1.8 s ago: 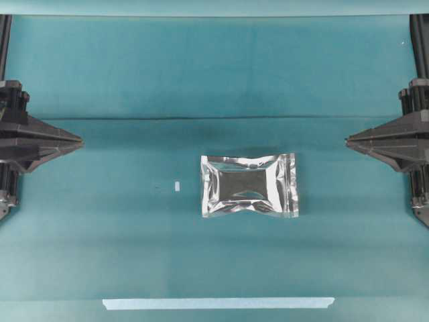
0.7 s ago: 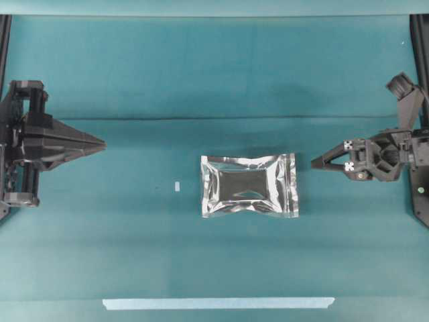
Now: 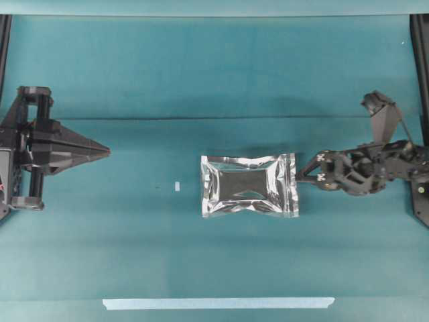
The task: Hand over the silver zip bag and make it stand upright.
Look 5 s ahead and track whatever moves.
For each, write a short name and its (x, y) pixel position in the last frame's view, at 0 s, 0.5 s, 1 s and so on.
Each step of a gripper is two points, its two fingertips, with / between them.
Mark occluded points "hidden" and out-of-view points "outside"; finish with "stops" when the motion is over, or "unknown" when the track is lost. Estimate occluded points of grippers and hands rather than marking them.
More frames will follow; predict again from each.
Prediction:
silver zip bag: (249, 186) (249, 186) (249, 186) (248, 186) (245, 186) (239, 186) (240, 185) (242, 178) (237, 176) (229, 168) (223, 166)
robot's left gripper: (110, 150)/(110, 150) (111, 151)/(111, 151) (111, 151)/(111, 151) (111, 151)/(111, 151) (111, 151)/(111, 151) (112, 154)/(112, 154) (110, 148)/(110, 148) (113, 144)/(113, 149) (118, 121)/(117, 167) (116, 125)/(116, 171) (116, 131)/(116, 175)
robot's right gripper: (295, 173)/(318, 179) (280, 179)/(305, 183) (265, 180)/(291, 184) (271, 184)/(283, 186) (274, 184)/(276, 184) (259, 179)/(261, 178) (256, 173)/(258, 171) (247, 165)/(248, 163) (245, 162)/(246, 159) (231, 160)/(231, 157) (228, 152)/(227, 149)

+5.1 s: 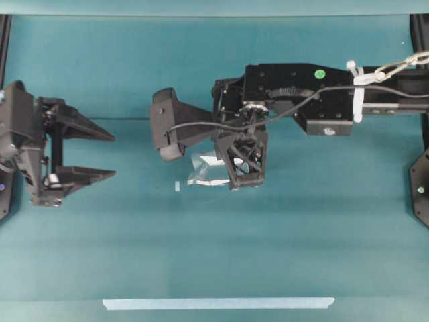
robot's left gripper: (119, 133)/(119, 177) (139, 140)/(141, 181) (157, 141)/(160, 182) (159, 141)/(161, 182) (159, 147)/(160, 188) (169, 157)/(171, 197) (194, 147)/(199, 184) (218, 150)/(225, 186) (223, 153)/(229, 183) (230, 167)/(232, 178) (228, 166)/(230, 178)

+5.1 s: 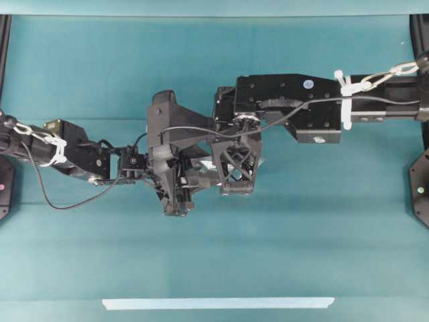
robot's right gripper: (226, 161)/(226, 157) (226, 184)/(225, 140) (223, 174)/(228, 129) (243, 168)/(251, 125) (261, 167)/(268, 123) (273, 168)/(278, 123) stops

